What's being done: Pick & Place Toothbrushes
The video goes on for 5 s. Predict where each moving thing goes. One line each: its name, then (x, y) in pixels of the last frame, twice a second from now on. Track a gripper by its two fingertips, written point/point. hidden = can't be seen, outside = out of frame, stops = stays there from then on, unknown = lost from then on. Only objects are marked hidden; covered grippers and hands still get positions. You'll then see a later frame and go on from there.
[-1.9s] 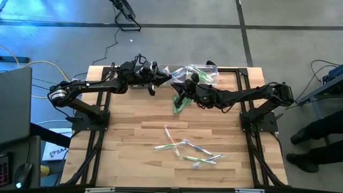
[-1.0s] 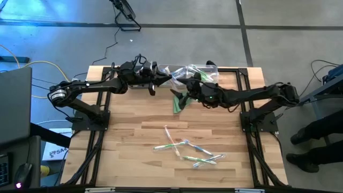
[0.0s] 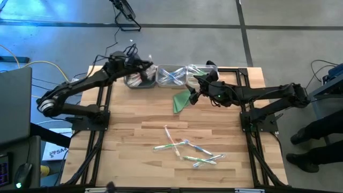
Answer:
wrapped orange toothbrush: (151, 69) (146, 71) (144, 74) (143, 75) (142, 76) hidden hidden hidden hidden (142, 76) (142, 76)
robot's left gripper: (154, 63)/(154, 64) (142, 60)/(142, 60) (144, 67)/(144, 67) (144, 69)/(145, 70) (143, 65)/(147, 70) (157, 64)/(160, 68) (167, 74)/(170, 79) (169, 78)/(171, 83) (170, 78)/(172, 84) (164, 80)/(166, 86) (153, 80)/(155, 87)

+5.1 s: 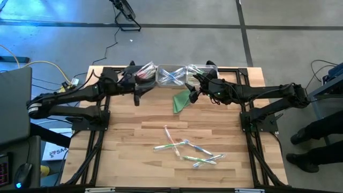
robot's left gripper: (152, 81)/(153, 87) (149, 84)/(150, 90) (149, 89)/(150, 94) (149, 94)/(149, 98) (150, 94)/(150, 97) (152, 114)/(152, 119) (160, 128)/(160, 134) (156, 112)/(158, 119) (151, 105)/(154, 111) stops
robot's right gripper: (185, 83)/(193, 76) (185, 84)/(192, 77) (181, 95)/(186, 89) (180, 100)/(184, 93) (179, 102)/(183, 95) (181, 108)/(184, 99) (183, 112)/(185, 103) (181, 135)/(179, 125) (180, 148)/(178, 139) (179, 148)/(178, 139) (178, 145)/(178, 142)

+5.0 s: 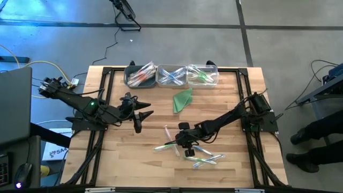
wrapped green toothbrush: (170, 145) (169, 144) (178, 118) (191, 94) (200, 80) (201, 75) stops
robot's left gripper: (151, 104)/(153, 111) (151, 105)/(153, 111) (151, 105)/(153, 111) (151, 105)/(153, 111) (150, 103)/(153, 110) (148, 100)/(152, 107) stops
robot's right gripper: (178, 145)/(178, 142) (177, 142)/(177, 142) (181, 122)/(181, 122) (200, 97)/(200, 96) (209, 85)/(210, 85) (208, 79)/(208, 79) (206, 76)/(206, 76) (207, 77)/(208, 76) (208, 77)/(212, 71) (203, 82)/(206, 78) (192, 101)/(193, 99)

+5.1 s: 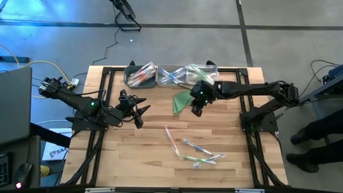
wrapped blue toothbrush: (198, 147) (198, 147) (198, 147) (198, 147) (198, 147) (198, 147) (198, 147) (198, 147) (197, 145) (193, 134) (184, 114)
robot's left gripper: (147, 99)/(150, 105) (148, 102)/(151, 108) (149, 105)/(152, 112) (149, 106)/(152, 112) (149, 106)/(152, 112) (149, 106)/(152, 112) (148, 106)/(151, 112) (148, 106)/(151, 112) (148, 106)/(151, 112) (147, 107)/(149, 114) (142, 100)/(144, 108)
robot's right gripper: (191, 105)/(192, 103) (191, 124)/(191, 122) (194, 135)/(194, 134) (204, 153)/(204, 151) (205, 148)/(206, 144) (203, 151)/(205, 145) (202, 152)/(203, 147) (202, 149)/(203, 148) (202, 149)/(203, 148) (197, 139)/(197, 139) (187, 121)/(188, 120)

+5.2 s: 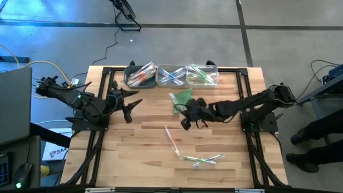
wrapped blue toothbrush: (181, 107) (176, 83) (175, 75) (173, 71) (170, 73) (171, 74) (171, 75) (171, 77) stops
robot's left gripper: (140, 92)/(143, 99) (140, 71)/(144, 77) (145, 62)/(150, 66) (140, 54)/(145, 58) (137, 50)/(143, 55) stops
robot's right gripper: (183, 114)/(183, 113) (178, 92)/(178, 92) (180, 80)/(180, 79) (176, 74)/(176, 74) (168, 74)/(168, 74) (174, 76)/(174, 75) (175, 81)/(175, 81) (176, 80)/(178, 77) (175, 77)/(178, 72) (181, 73)/(184, 68) (189, 85)/(190, 81)

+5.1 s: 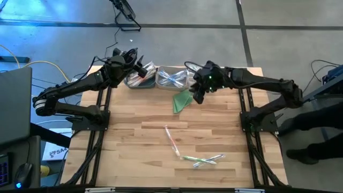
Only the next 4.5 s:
wrapped green toothbrush: (199, 160) (199, 160) (199, 160) (199, 160) (199, 160) (199, 160) (199, 160) hidden (202, 142) (198, 121)
wrapped blue toothbrush: (208, 161) (208, 161) (208, 161) (208, 161) (208, 161) (208, 161) (207, 157) (207, 152) stops
robot's left gripper: (137, 51)/(143, 55) (146, 59)/(150, 64) (145, 68)/(149, 72) (144, 69)/(149, 74) (143, 71)/(147, 76) (141, 74)/(146, 78) stops
robot's right gripper: (189, 89)/(191, 86) (193, 111)/(194, 108) (198, 135)/(198, 131) (197, 152)/(197, 145) (194, 160)/(193, 153) (192, 162)/(192, 155) (192, 160)/(192, 155) (192, 157)/(192, 156) (193, 153)/(193, 153) (193, 124)/(193, 124)

